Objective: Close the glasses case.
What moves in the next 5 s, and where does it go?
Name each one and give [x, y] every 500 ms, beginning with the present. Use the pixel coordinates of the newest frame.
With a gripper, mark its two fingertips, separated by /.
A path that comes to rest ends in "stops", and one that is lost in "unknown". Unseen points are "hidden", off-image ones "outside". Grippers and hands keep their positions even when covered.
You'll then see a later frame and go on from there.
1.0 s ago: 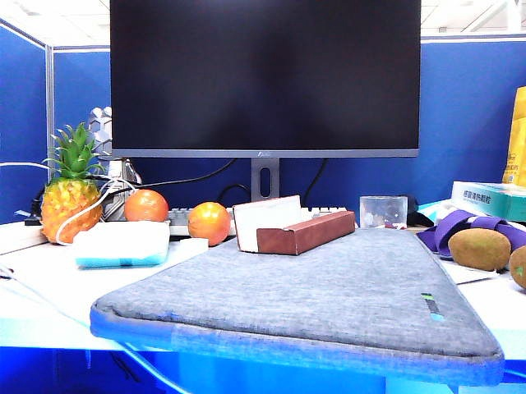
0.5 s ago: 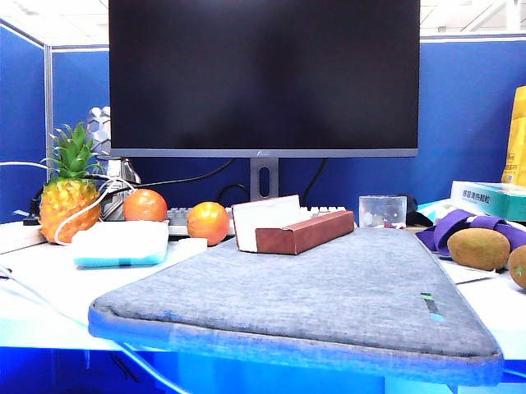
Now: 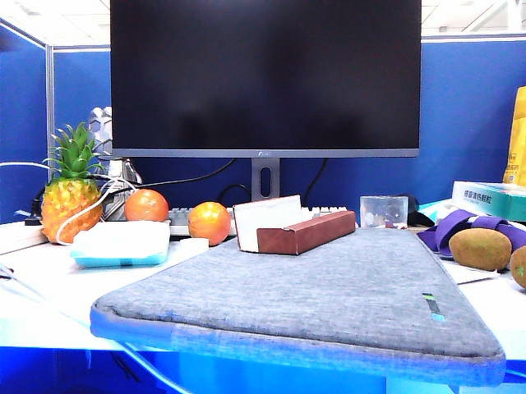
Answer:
brown leather glasses case: [293, 227] [291, 227] [292, 227] [292, 227] [296, 228] [305, 231] stops
robot's left gripper: [10, 52]/[10, 52] [135, 82]/[138, 81] [171, 130]/[180, 127] [220, 187]/[228, 184] [237, 218]/[246, 216] [307, 207]/[315, 203] [275, 114]/[286, 112] [197, 28]/[204, 25] outside outside outside
robot's right gripper: outside [497, 1]/[497, 1] [407, 93]/[407, 93] [374, 170]/[374, 170] [368, 164]/[368, 164] [366, 159]/[366, 159] [374, 133]/[374, 133] [416, 24]/[416, 24] outside outside outside

